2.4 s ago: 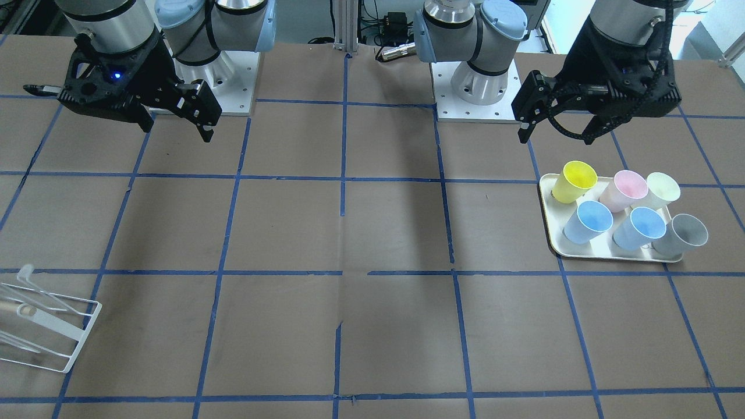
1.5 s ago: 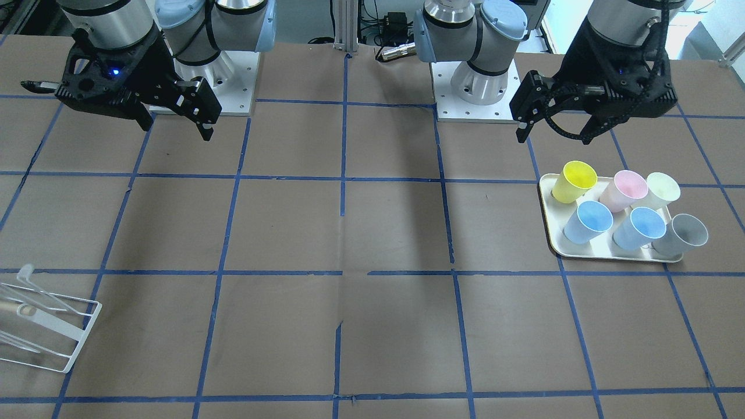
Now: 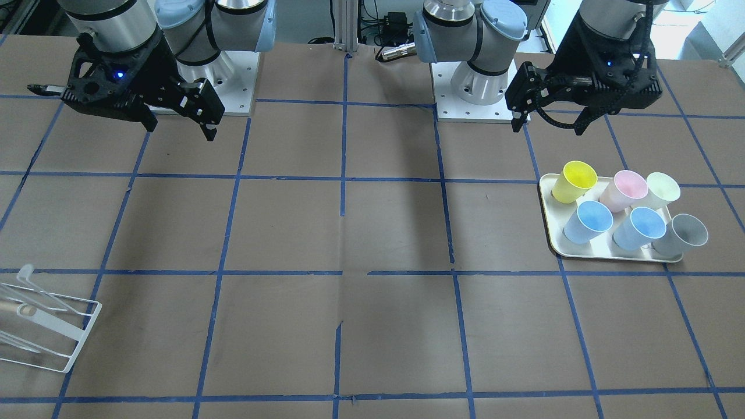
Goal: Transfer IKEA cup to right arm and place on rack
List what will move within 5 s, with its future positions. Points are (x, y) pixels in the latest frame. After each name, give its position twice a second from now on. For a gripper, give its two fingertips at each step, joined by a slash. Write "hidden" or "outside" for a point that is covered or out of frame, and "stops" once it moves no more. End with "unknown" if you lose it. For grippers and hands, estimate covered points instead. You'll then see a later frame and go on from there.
robot's left gripper: (573, 132)/(517, 129) (596, 122)/(542, 123) (643, 108)/(597, 112) (646, 125)/(611, 126) (624, 149)/(591, 148) (616, 162)/(584, 162) (611, 161)/(582, 167) (603, 160)/(576, 168) (598, 161)/(572, 169) (596, 165)/(570, 173) (590, 169)/(571, 175)

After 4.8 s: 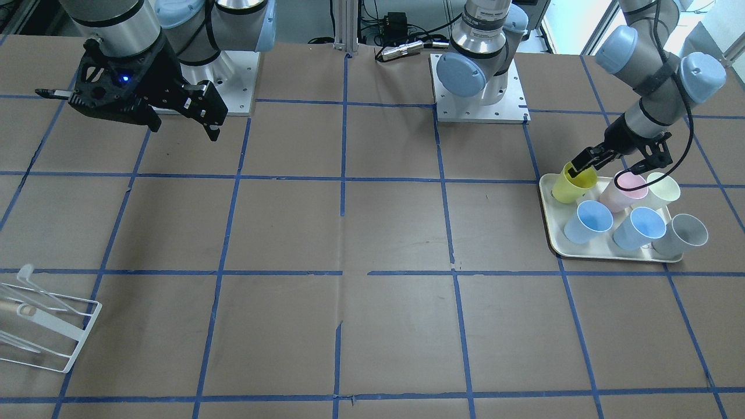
yellow cup: (574, 182) (574, 179) (574, 177) (576, 171) (568, 154) (540, 142) (528, 134) (528, 129) (479, 106) (430, 83) (401, 71)
robot's left gripper: (594, 167)/(570, 174) (585, 172)/(573, 176) (583, 175)/(582, 175) (587, 172)/(585, 173) (578, 154)/(577, 154) (546, 144)/(545, 143) (524, 145)/(524, 144) (533, 154)/(533, 152) (425, 125)/(425, 123) (403, 97)/(403, 95) (405, 94)/(404, 92)
robot's right gripper: (214, 136)/(161, 128) (217, 136)/(165, 128) (219, 136)/(167, 129) (222, 136)/(170, 129) (242, 131)/(199, 128) (276, 112)/(252, 106) (299, 89)/(295, 71) (307, 87)/(313, 55) (317, 90)/(324, 53) (326, 99)/(332, 59) (321, 95)/(330, 50)

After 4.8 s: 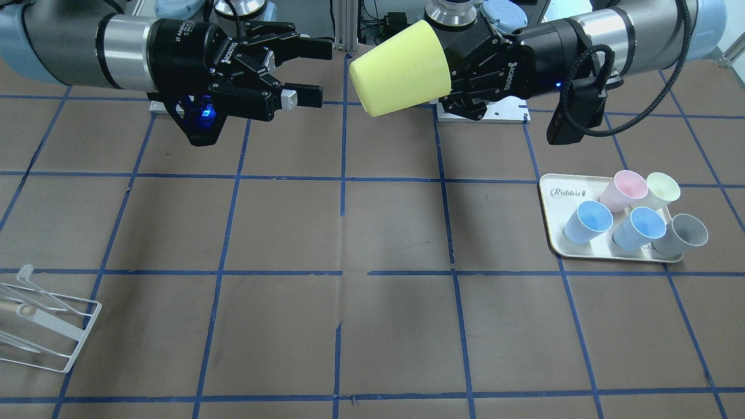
yellow cup: (402, 70) (400, 73) (400, 76) (400, 77) (398, 76) (399, 78) (399, 81) (400, 88) (376, 104) (351, 119) (325, 136)
robot's left gripper: (402, 95)/(401, 92) (405, 97)/(405, 95) (403, 98)/(403, 96) (401, 98)/(401, 96) (401, 99)/(401, 97) (401, 101)/(400, 98) (401, 99)/(400, 96) (408, 110)/(401, 75) (414, 114)/(407, 65) (415, 113)/(408, 64) (432, 133)/(419, 93)
robot's right gripper: (323, 95)/(331, 51) (322, 102)/(331, 55) (332, 119)/(338, 70) (349, 121)/(351, 70) (373, 116)/(370, 65) (383, 111)/(378, 64) (389, 111)/(385, 71) (386, 114)/(382, 75) (360, 129)/(361, 87) (328, 143)/(334, 99) (304, 165)/(313, 121)

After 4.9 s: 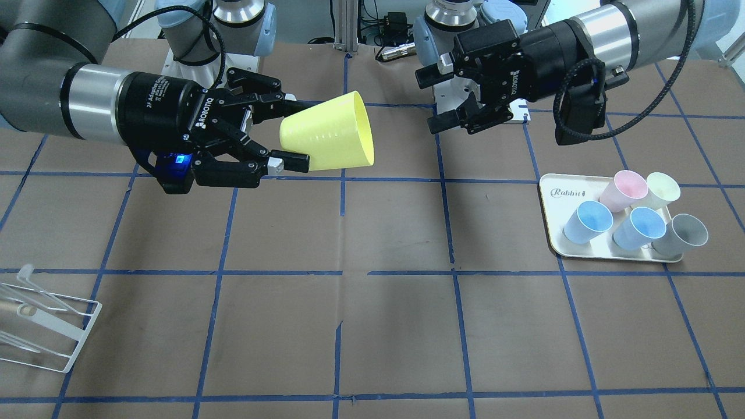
yellow cup: (329, 133) (298, 151) (258, 168) (196, 181) (135, 194) (71, 224) (27, 249) (20, 257) (12, 265) (15, 270) (19, 274)
robot's left gripper: (427, 126)/(416, 84) (470, 175)/(439, 150) (482, 183)/(426, 167) (521, 151)/(464, 143) (570, 131)/(516, 132) (547, 153)/(492, 152) stops
robot's right gripper: (309, 161)/(317, 117) (284, 174)/(290, 138) (252, 177)/(245, 154) (205, 185)/(186, 167) (146, 195)/(121, 176) (64, 214)/(39, 192) (23, 257)/outside (11, 268)/outside (3, 273)/outside (10, 277)/outside (12, 284)/outside

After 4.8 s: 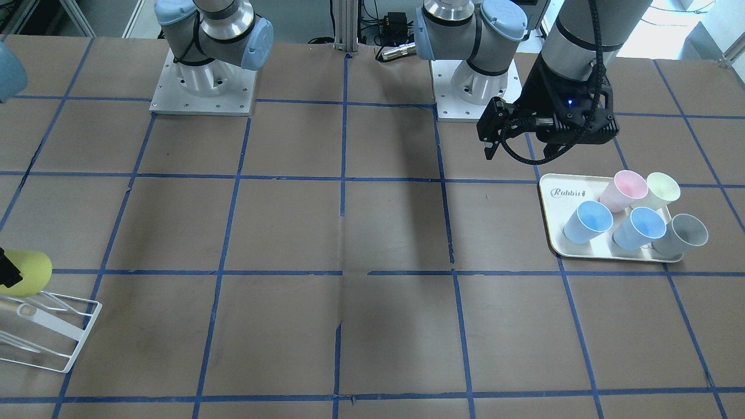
yellow cup: (17, 272) (22, 276) (26, 281) (30, 283) (33, 284) (37, 285) stops
robot's left gripper: (544, 157)/(490, 156) (543, 157)/(490, 156) (543, 157)/(489, 156) (543, 157)/(489, 156) (543, 157)/(490, 156) (544, 157)/(491, 156) (544, 157)/(491, 156) (544, 157)/(491, 156) (547, 156)/(493, 155) (560, 155)/(507, 156) (559, 156)/(506, 157)
robot's right gripper: (13, 280)/outside (11, 289)/outside (23, 290)/(1, 266) (32, 290)/(10, 267) (37, 291)/(15, 268) (41, 292)/(19, 270) (35, 297)/(7, 268) (26, 293)/outside (25, 260)/outside (66, 216)/(25, 188) (146, 167)/(96, 147)

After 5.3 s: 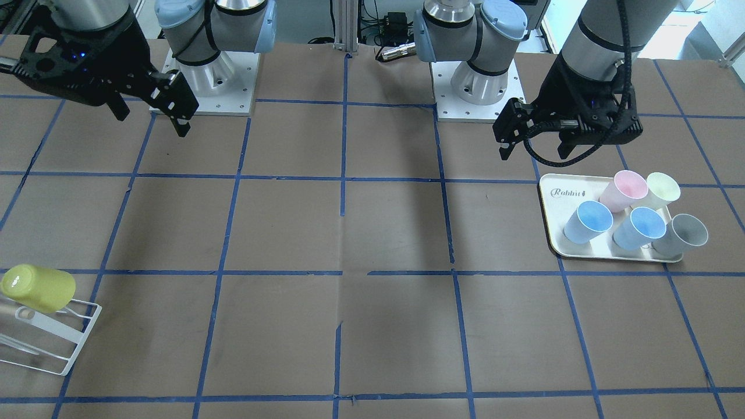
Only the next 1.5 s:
robot's right gripper: (182, 134)/(127, 119) (210, 119)/(156, 108) (209, 119)/(153, 114) (197, 118)/(139, 114)

